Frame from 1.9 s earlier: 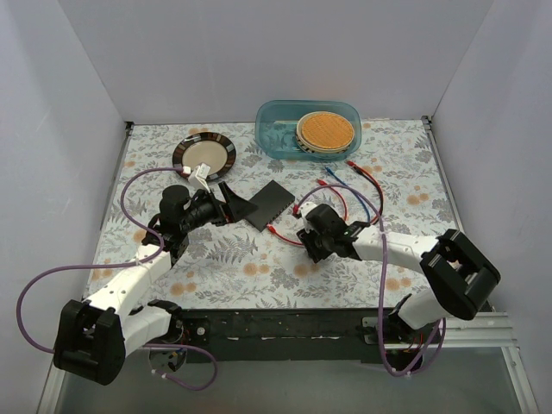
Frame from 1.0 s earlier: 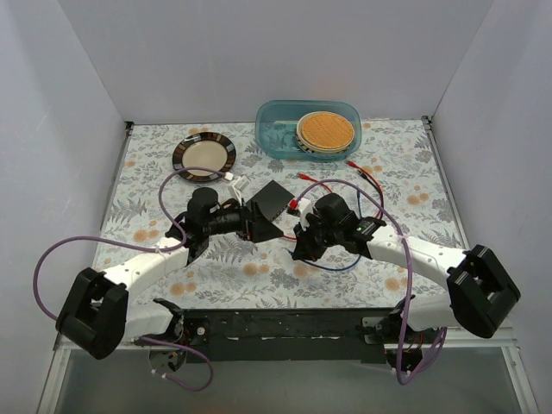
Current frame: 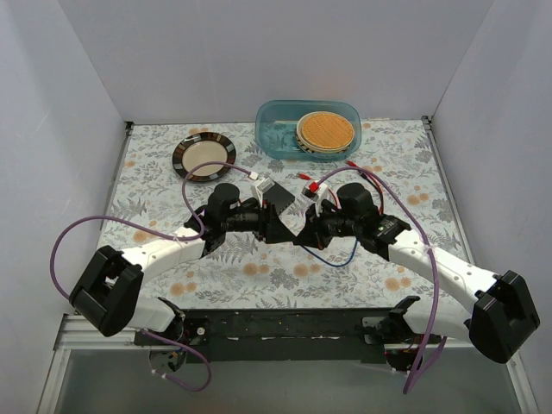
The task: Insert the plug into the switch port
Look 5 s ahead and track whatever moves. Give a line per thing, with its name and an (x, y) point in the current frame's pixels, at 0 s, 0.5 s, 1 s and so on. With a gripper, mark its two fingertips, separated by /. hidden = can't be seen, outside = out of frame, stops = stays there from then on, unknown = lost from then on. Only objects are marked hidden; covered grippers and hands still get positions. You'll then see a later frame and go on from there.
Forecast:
robot's left gripper: (291, 234)/(296, 237) (293, 233)/(294, 234) (289, 234)/(290, 235) (290, 233)/(291, 235) (290, 233)/(291, 235) (290, 234)/(291, 235) (268, 209)/(285, 217) (259, 206)/(281, 210) (253, 207)/(276, 209) (248, 184)/(259, 183) (255, 191)/(264, 190)
robot's right gripper: (294, 240)/(294, 240) (293, 243)/(297, 237) (292, 238)/(295, 224) (291, 240)/(292, 231) (291, 241)/(292, 235) (290, 239)/(290, 239) (295, 239)/(295, 239) (302, 243)/(302, 243) (315, 229)/(315, 229) (300, 221)/(300, 221) (290, 222)/(290, 222)

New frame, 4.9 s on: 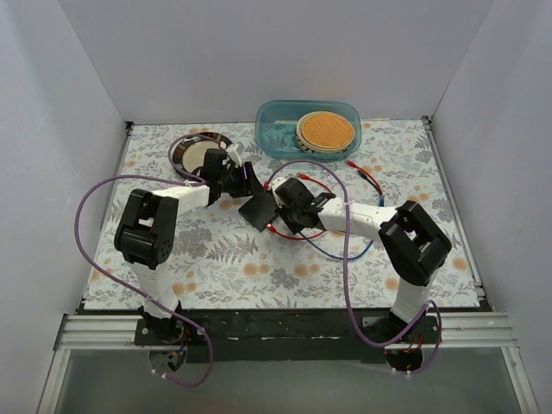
robot's left gripper: (254, 191)/(264, 190) (256, 188)/(265, 186) (259, 192)/(267, 191) (261, 193)/(269, 192) (254, 191)/(263, 189) (250, 191)/(261, 189) (254, 196)/(264, 194) (256, 196)/(266, 196) (258, 197)/(267, 197) (258, 197)/(267, 197) (262, 199)/(271, 200)

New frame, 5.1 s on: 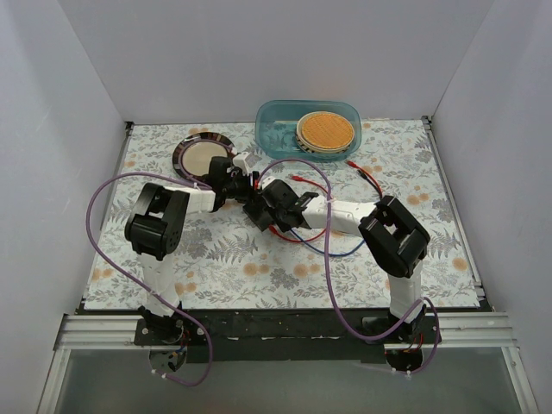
black ethernet cable: (358, 210) (358, 210) (358, 210) (358, 210) (358, 210) (358, 210) (358, 210) (358, 210) (357, 209) (362, 174) (411, 179)
red ethernet cable: (307, 216) (308, 217) (307, 218) (307, 218) (306, 220) (306, 220) (306, 220) (306, 220) (308, 220) (328, 224) (336, 230)
robot's left gripper: (262, 199)/(272, 200) (260, 203)/(270, 205) (257, 205)/(271, 206) (240, 206)/(259, 200) (226, 204)/(250, 195) (229, 216)/(250, 207) (234, 217)/(253, 209) stops
robot's right gripper: (285, 221)/(285, 221) (286, 223)/(286, 223) (285, 225)/(286, 225) (275, 232)/(288, 222) (288, 227)/(311, 211) (305, 224)/(328, 213) (301, 206)/(319, 199) (310, 212)/(318, 209) (317, 203)/(317, 203) (355, 137)/(355, 137) (452, 137)/(452, 137)

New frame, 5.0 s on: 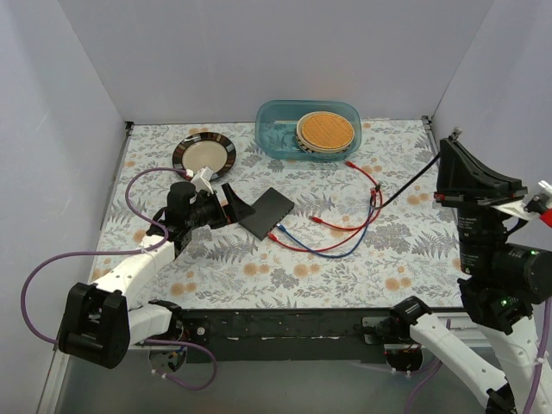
black ethernet cable: (409, 179) (453, 185) (509, 212) (423, 221) (381, 235) (352, 245) stops
red ethernet cable: (336, 229) (333, 234) (313, 217) stops
robot's left gripper: (235, 215)/(255, 209) (236, 216)/(255, 209) (237, 216)/(256, 209) (239, 215)/(257, 209) (247, 210)/(262, 205) (281, 226)/(292, 226) (295, 229)/(304, 230) (302, 227)/(309, 227) (298, 229)/(309, 227) (302, 230)/(310, 229) (308, 229)/(310, 229)
robot's right gripper: (447, 136)/(447, 136) (506, 150)/(506, 150) outside (376, 170)/(376, 170) (322, 237)/(322, 237) (307, 237)/(307, 237) (306, 239)/(306, 239) (307, 237)/(307, 237) stops

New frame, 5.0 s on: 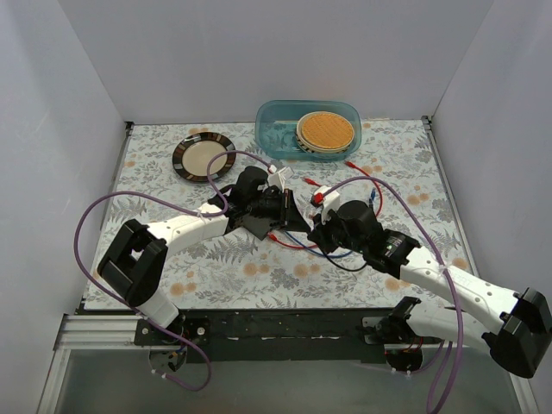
black ethernet cable: (351, 244) (345, 232) (338, 230) (329, 228) (332, 232) (331, 234) (340, 236) (353, 239) (361, 235) (360, 232) (348, 225)
robot's left gripper: (308, 229)/(310, 229) (299, 222)/(301, 223) (289, 222)/(291, 223) (290, 225)/(291, 227) (291, 226)/(292, 228) (291, 226)/(292, 228) (280, 209)/(293, 225) (267, 202)/(287, 213) (267, 207)/(288, 216) (252, 209)/(277, 213) (245, 188)/(266, 188)
robot's right gripper: (309, 235)/(309, 235) (298, 240)/(316, 224) (296, 235)/(307, 219) (294, 236)/(297, 223) (294, 236)/(294, 229) (294, 234)/(294, 234) (299, 232)/(299, 232) (310, 231)/(310, 231) (315, 236)/(315, 236) (314, 231)/(314, 231) (304, 226)/(304, 226)

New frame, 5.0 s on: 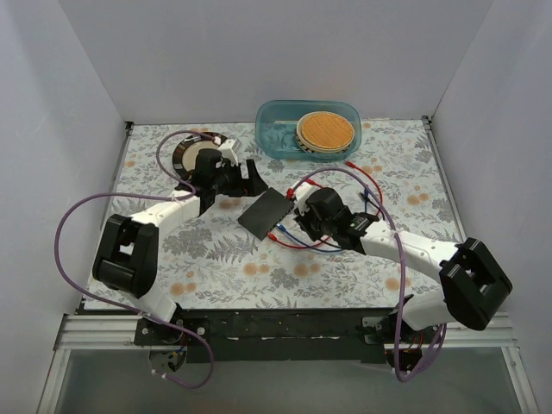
black ethernet cable: (347, 224) (336, 217) (331, 215) (330, 215) stops
robot's left gripper: (246, 187)/(267, 186) (252, 195)/(269, 194) (256, 198)/(270, 197) (257, 201)/(270, 199) (257, 202)/(270, 201) (257, 202)/(269, 200) (257, 202)/(267, 201) (258, 201)/(267, 201) (259, 201)/(269, 201) (262, 201)/(272, 202) (264, 201)/(273, 203)
robot's right gripper: (304, 225)/(304, 225) (298, 223)/(298, 223) (295, 225)/(295, 225) stops

